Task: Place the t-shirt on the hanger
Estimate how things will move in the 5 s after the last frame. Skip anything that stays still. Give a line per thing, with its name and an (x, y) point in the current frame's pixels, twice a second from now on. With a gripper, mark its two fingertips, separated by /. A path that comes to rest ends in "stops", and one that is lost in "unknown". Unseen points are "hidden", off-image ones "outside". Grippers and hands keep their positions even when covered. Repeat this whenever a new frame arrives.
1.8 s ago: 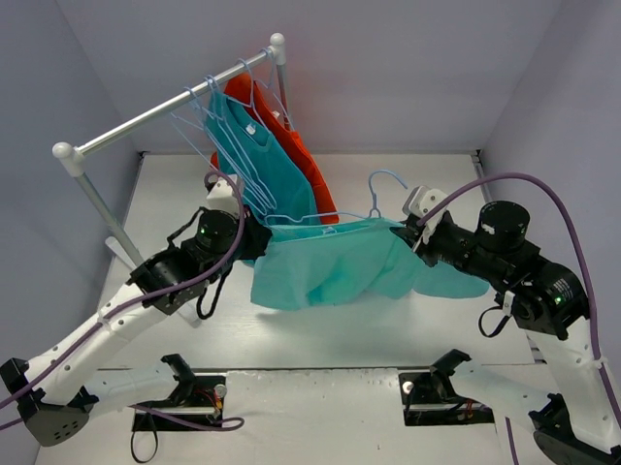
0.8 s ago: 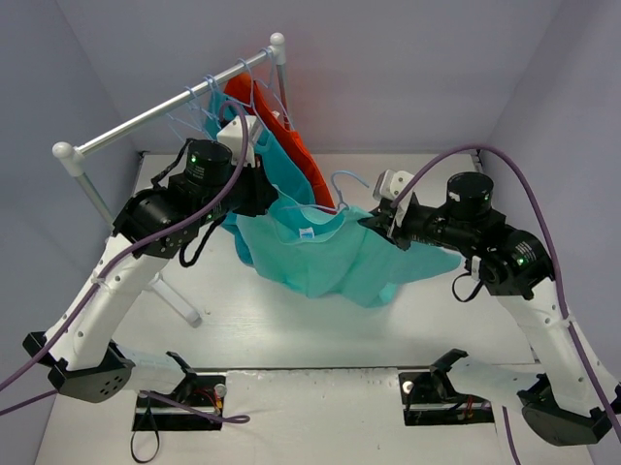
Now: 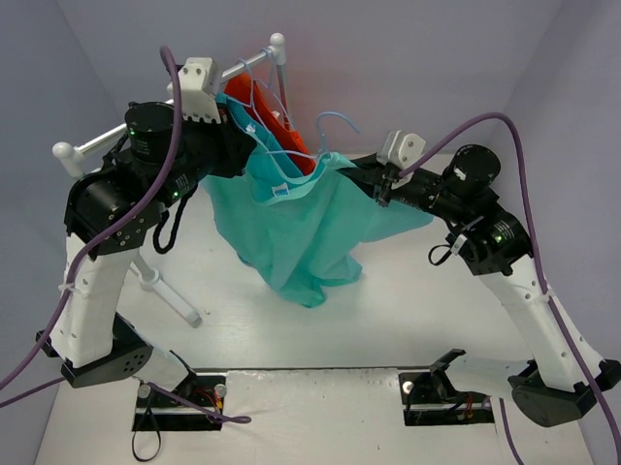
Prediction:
mint green t-shirt: (299, 215) (295, 222) (293, 232) (294, 238) (293, 244) (289, 250) (288, 253) (283, 263) (275, 274) (277, 274) (272, 281)
light blue wire hanger: (316, 171) (315, 176) (314, 185) (311, 194) (308, 204) (306, 213) (306, 218) (308, 229) (306, 236) (293, 236) (270, 241)
robot's left gripper: (253, 140)/(253, 140) (261, 157)/(261, 157) (261, 154)/(269, 157) (223, 156)/(247, 178) (221, 176)/(240, 210) (237, 194)/(248, 226) (249, 219)/(251, 227) (251, 240)/(251, 240) (248, 253)/(248, 253) (241, 248)/(241, 248) (225, 268)/(225, 268)
robot's right gripper: (335, 164)/(335, 164) (327, 179)/(327, 179) (327, 182)/(327, 182) (325, 188)/(325, 188) (320, 203)/(320, 203) (320, 213)/(320, 213) (319, 216)/(319, 216) (321, 228)/(321, 226) (335, 238)/(340, 226) (347, 243)/(363, 214) (368, 225)/(393, 192)

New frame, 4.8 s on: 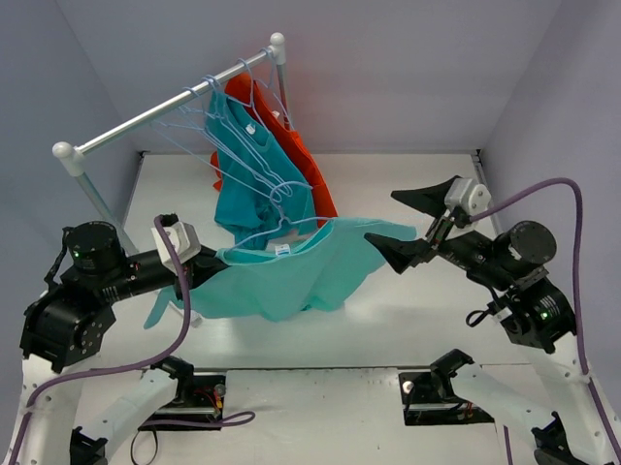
mint green t-shirt: (281, 272) (259, 294) (233, 291) (201, 258) (199, 243) (209, 237) (215, 240) stops
light blue wire hanger: (284, 235) (250, 250) (204, 234) (153, 185) (150, 154) (162, 156) (173, 169) (177, 171) stops
robot's left gripper: (234, 256)/(234, 256) (207, 284)/(207, 284) (177, 277)/(177, 277) (136, 223)/(136, 223) (146, 194)/(146, 194) (161, 186)/(161, 186) (175, 197)/(180, 196) (155, 194)/(188, 190) (98, 252)/(136, 246) (90, 287)/(128, 280) (96, 292)/(133, 285)
robot's right gripper: (365, 229)/(387, 194) (365, 223)/(390, 192) (361, 223)/(386, 194) (360, 224)/(385, 195) (362, 227)/(388, 198) (364, 229)/(391, 200) (365, 228)/(392, 199) (376, 222)/(411, 197) (434, 229)/(479, 222) (463, 241)/(508, 247) (454, 242)/(498, 248)

